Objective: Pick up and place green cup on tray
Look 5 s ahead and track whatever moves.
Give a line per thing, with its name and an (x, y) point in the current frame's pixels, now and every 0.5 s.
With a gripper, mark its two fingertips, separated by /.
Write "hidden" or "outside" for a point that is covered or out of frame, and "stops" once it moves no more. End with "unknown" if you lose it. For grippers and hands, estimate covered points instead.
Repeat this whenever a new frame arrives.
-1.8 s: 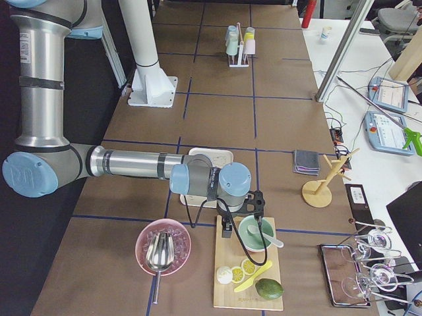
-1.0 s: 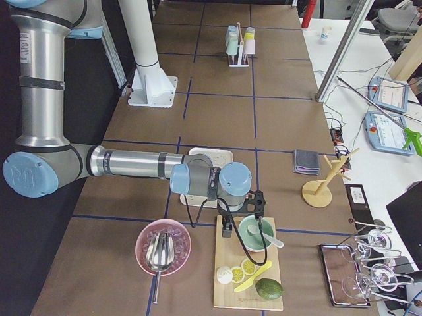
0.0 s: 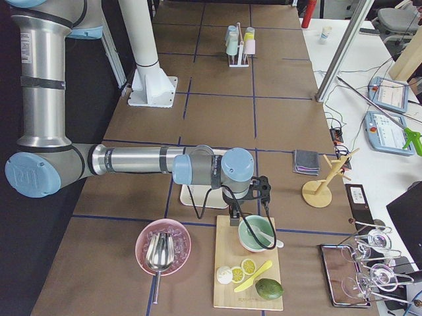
robot's right gripper: (232, 197)/(233, 220) (229, 193)/(227, 216) (216, 192)/(213, 212) (207, 199)/(204, 219) (204, 199)/(202, 218) (203, 201)/(200, 220) (205, 199)/(202, 218) (203, 200)/(200, 219) (203, 203)/(200, 218) (203, 206)/(201, 216) (204, 208)/(203, 209)

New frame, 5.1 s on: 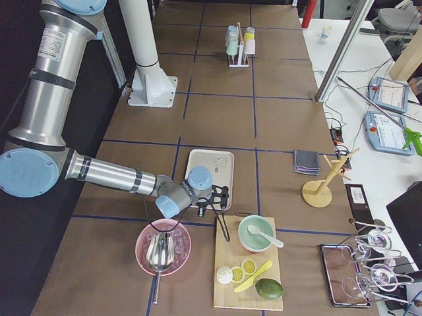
cream rectangular tray: (209, 179) (213, 166) (218, 151) (225, 128) (231, 105) (232, 93) (226, 92) stops
robot's left gripper: (231, 2)/(231, 6) (231, 2)/(231, 6) (231, 2)/(231, 6) (232, 2)/(231, 6) (232, 1)/(232, 6) (232, 1)/(232, 6) (232, 2)/(232, 6) (233, 1)/(232, 6) outside/(238, 2) (243, 1)/(239, 6) (242, 10)/(234, 15)
robot's right gripper: (204, 207)/(204, 208) (207, 197)/(207, 199) (214, 177)/(214, 178) (231, 150)/(231, 151) (237, 122)/(236, 123) (227, 105)/(227, 106) (222, 103)/(222, 104) (225, 98)/(224, 106) (238, 95)/(236, 109) (248, 109)/(250, 123) (250, 131)/(254, 147)

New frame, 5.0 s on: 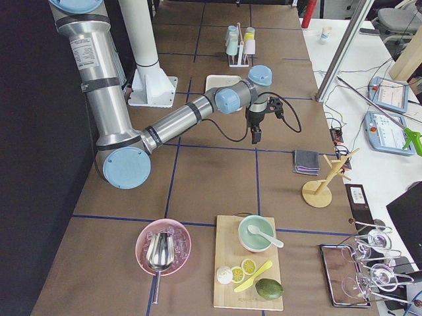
robot's left gripper: (242, 9)/(235, 15) (239, 10)/(229, 17) (239, 8)/(228, 17) (244, 3)/(231, 11) (245, 2)/(232, 10) outside/(233, 5) (246, 5)/(234, 9) (244, 12)/(234, 14) (240, 18)/(231, 19) (234, 32)/(226, 30) (230, 41)/(223, 37)
robot's right gripper: (250, 129)/(254, 145) (249, 150)/(254, 168) (252, 155)/(258, 173) (255, 158)/(261, 177) (253, 164)/(259, 183) (251, 167)/(256, 186) (256, 164)/(263, 183) (255, 173)/(263, 193) (248, 186)/(257, 205) (240, 192)/(247, 212) (237, 195)/(241, 216)

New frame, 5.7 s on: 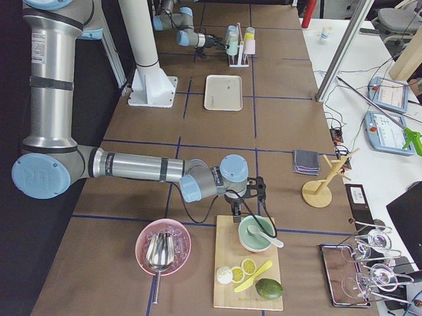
light green cup: (232, 46) (232, 46) (232, 46) (232, 46) (232, 46) (232, 46) (232, 46) (233, 44) (233, 41) (233, 39) (233, 35)
robot's left gripper: (227, 51)/(220, 45) (227, 57)/(220, 50) (231, 56)/(224, 49) (233, 55)/(226, 48) (234, 55)/(227, 48) (235, 54)/(228, 47) (235, 53)/(229, 48) (236, 51)/(231, 47) (236, 49)/(231, 45) (236, 45)/(231, 41) (239, 37)/(233, 34)

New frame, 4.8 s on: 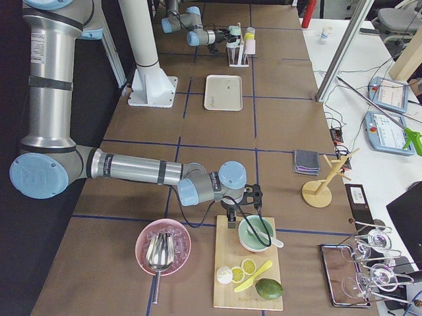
light green cup: (233, 37) (233, 31) (233, 25) (232, 34) (230, 49) (228, 60) (226, 68) (225, 76) (224, 79) (225, 82) (227, 84)
robot's left gripper: (238, 41)/(232, 37) (240, 31)/(235, 29) (239, 27)/(233, 27) (233, 36)/(226, 42) (232, 49)/(225, 57) (231, 66)/(225, 73) (228, 74)/(221, 80) (228, 83)/(221, 87) (227, 85)/(220, 89) (228, 87)/(221, 91) (230, 89)/(223, 93)

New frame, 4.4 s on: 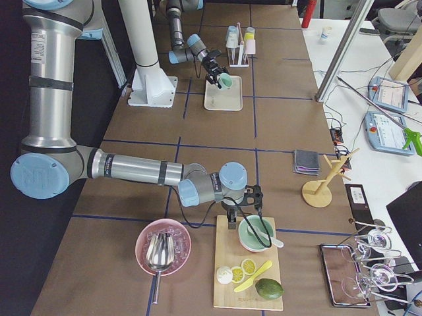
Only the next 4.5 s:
light green cup: (224, 82) (226, 83) (228, 85) (229, 86) stops
robot's left gripper: (228, 86)/(220, 90) (230, 88)/(223, 93) (231, 88)/(224, 93) (232, 88)/(225, 93) (233, 86)/(224, 93) (235, 83)/(225, 90) (241, 72)/(231, 79) (253, 52)/(242, 56) (262, 20)/(256, 23) (257, 6)/(254, 9)

